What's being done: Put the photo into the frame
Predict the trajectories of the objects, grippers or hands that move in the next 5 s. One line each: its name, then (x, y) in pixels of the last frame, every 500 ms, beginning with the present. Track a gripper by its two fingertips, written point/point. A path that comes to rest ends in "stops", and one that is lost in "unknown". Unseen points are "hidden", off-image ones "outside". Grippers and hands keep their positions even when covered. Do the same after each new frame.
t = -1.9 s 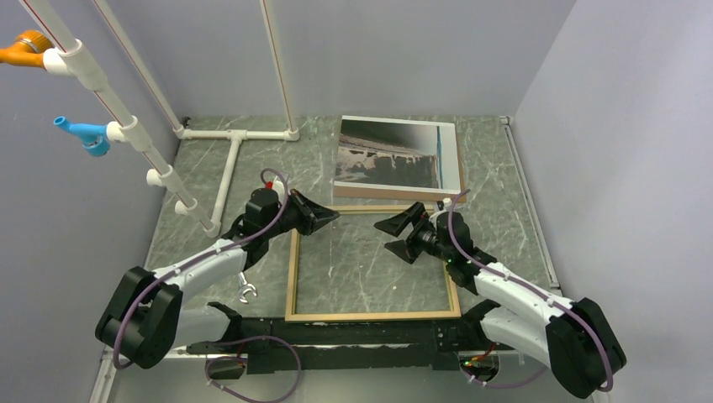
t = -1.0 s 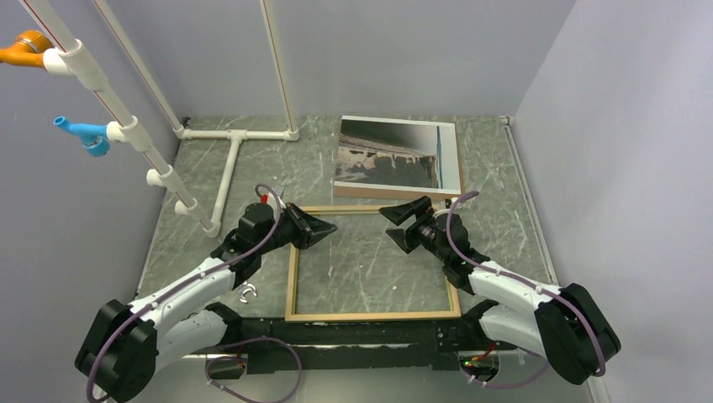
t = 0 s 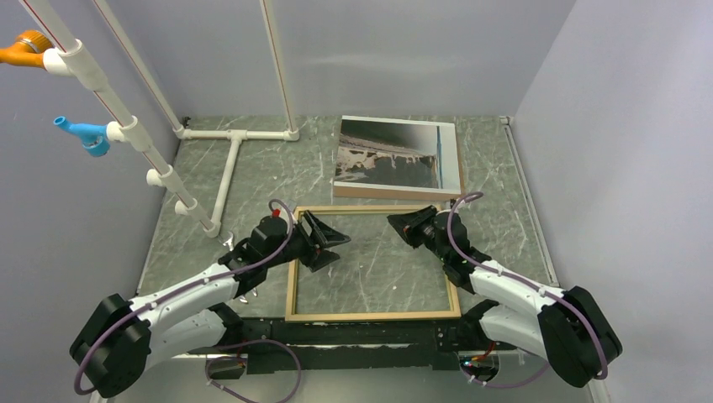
clear plastic sheet: (388, 165) (386, 163) (385, 161) (380, 177) (373, 206) (366, 236) (365, 235) (364, 233) (357, 236) (352, 238) (351, 238)
robot's left gripper: (339, 255)/(349, 238) (318, 244)/(339, 234) (263, 227)/(298, 226) (271, 226)/(305, 230) (281, 232)/(313, 236) (282, 236)/(313, 240) (284, 238)/(314, 241) (280, 244)/(310, 242) (269, 245)/(297, 237) (273, 258)/(300, 249) (277, 260)/(303, 252)
robot's right gripper: (389, 216)/(390, 218) (386, 208)/(386, 208) (381, 189)/(381, 190) (383, 202)/(383, 202) (388, 231)/(390, 233) (385, 226)/(390, 234) (384, 218)/(385, 222) (382, 222)/(383, 223) (380, 233)/(380, 233) (372, 234)/(377, 239) (359, 235)/(362, 240)

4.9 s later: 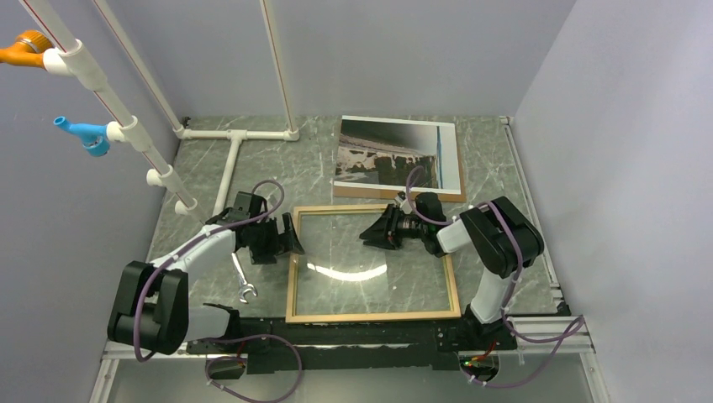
wooden picture frame: (371, 262) (371, 262) (371, 262) (371, 261) (371, 255) (368, 233) (368, 236) (369, 237) (369, 237) (375, 239) (382, 225)
clear plastic sheet: (350, 239) (359, 227) (380, 185) (390, 165) (391, 168) (391, 166) (393, 166) (395, 167) stops
robot's left gripper: (277, 260)/(303, 252) (272, 251)/(299, 244) (276, 248)/(303, 244) (292, 260)/(301, 259) (293, 254)/(294, 254) (293, 251)/(295, 251) (278, 258)/(307, 247) (293, 194)/(323, 198) (318, 189)/(341, 200) (323, 211)/(328, 213) (318, 233)/(320, 233)
robot's right gripper: (360, 235)/(363, 241) (365, 230)/(365, 230) (406, 192)/(406, 192) (421, 193)/(421, 193) (422, 193)/(423, 193) (425, 184)/(425, 185) (429, 182)/(429, 183) (449, 184)/(449, 184) (454, 190)/(455, 190) (452, 188)/(452, 188) (449, 187)/(449, 187)

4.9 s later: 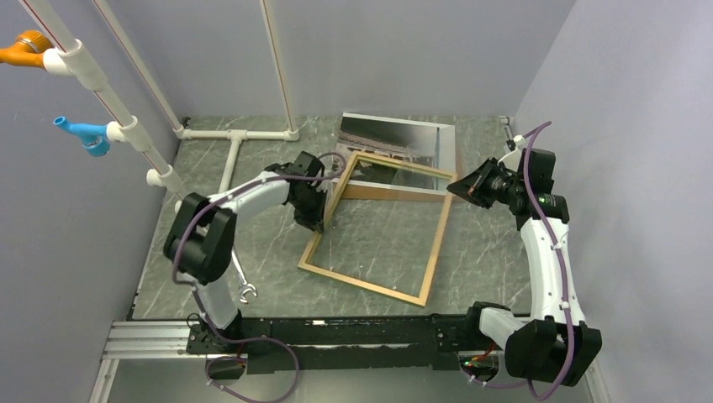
wooden picture frame: (383, 225) (374, 227) (364, 229) (368, 229) (368, 229) (368, 229) (371, 234) (373, 238) (374, 239) (374, 239) (370, 229)
clear plastic sheet: (396, 171) (395, 180) (394, 188) stops
robot's left gripper: (320, 231)/(322, 231) (303, 252)/(304, 252) (308, 259)/(311, 258) (305, 260)/(331, 255) (303, 257)/(331, 253) (305, 252)/(328, 250) (311, 250)/(316, 250) (316, 251)/(316, 251) (313, 251)/(323, 249) (316, 245)/(317, 245) (306, 240)/(323, 237)
robot's right gripper: (449, 187)/(450, 187) (445, 190)/(445, 190) (438, 207)/(438, 208) (437, 208)/(437, 209) (437, 209)/(437, 210) (434, 204)/(435, 204) (433, 198)/(433, 198) (431, 189)/(431, 189) (426, 193)/(426, 193) stops

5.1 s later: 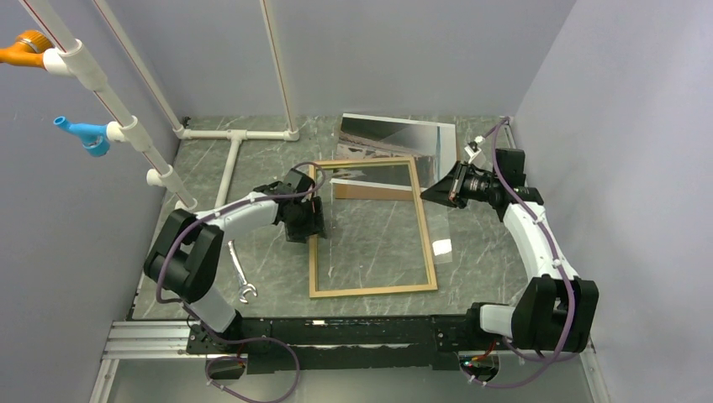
clear plastic sheet: (391, 190) (382, 194) (375, 197) (374, 197) (373, 197) stops
robot's left gripper: (306, 240)/(325, 236) (296, 237)/(309, 232) (297, 245)/(308, 240) stops
robot's right gripper: (421, 195)/(421, 195) (399, 198)/(399, 198) (395, 196)/(395, 196) (394, 196)/(394, 196) (391, 198)/(391, 198) (392, 201)/(392, 201) (393, 207)/(393, 207) (390, 206)/(390, 206) stops

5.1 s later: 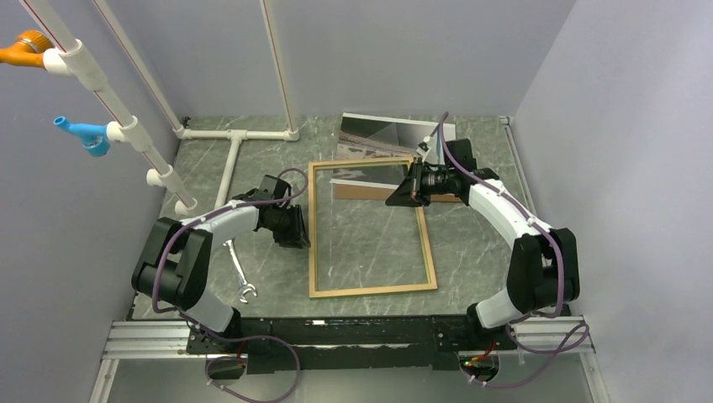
clear plastic sheet: (370, 201) (369, 203) (367, 212) (367, 219) (366, 221) (366, 224) stops
robot's right gripper: (386, 202)/(386, 202) (384, 202)/(384, 202) (387, 208)/(387, 208) (390, 215)/(391, 216) (387, 218)/(388, 218) (386, 223)/(391, 226) (381, 221)/(398, 230) (381, 221)/(403, 230) (388, 221)/(413, 230) (395, 225)/(422, 232) (401, 225)/(430, 231)

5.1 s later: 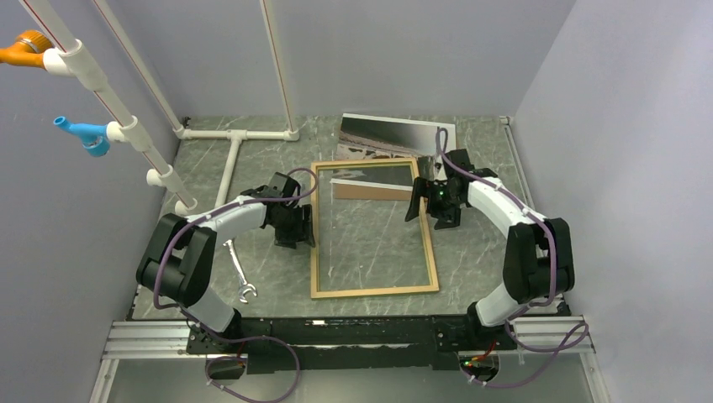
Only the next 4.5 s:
wooden picture frame: (370, 227) (370, 227) (365, 232) (359, 245) (357, 256) stops
clear plastic sheet: (370, 227) (370, 227) (365, 232) (359, 245) (357, 256) stops
robot's left gripper: (297, 247)/(314, 245) (306, 243)/(327, 240) (308, 242)/(327, 239) (299, 262)/(319, 260) (296, 270)/(317, 268) (296, 271)/(317, 269) (290, 257)/(317, 256) (309, 208)/(334, 209) (324, 181)/(349, 176) (334, 164)/(356, 157)
robot's right gripper: (407, 219)/(435, 227) (409, 219)/(433, 230) (400, 231)/(424, 240) (392, 245)/(418, 253) (391, 258)/(418, 265) (392, 265)/(419, 273) (389, 242)/(417, 249) (412, 206)/(437, 219) (437, 176)/(458, 194) (442, 168)/(461, 187)

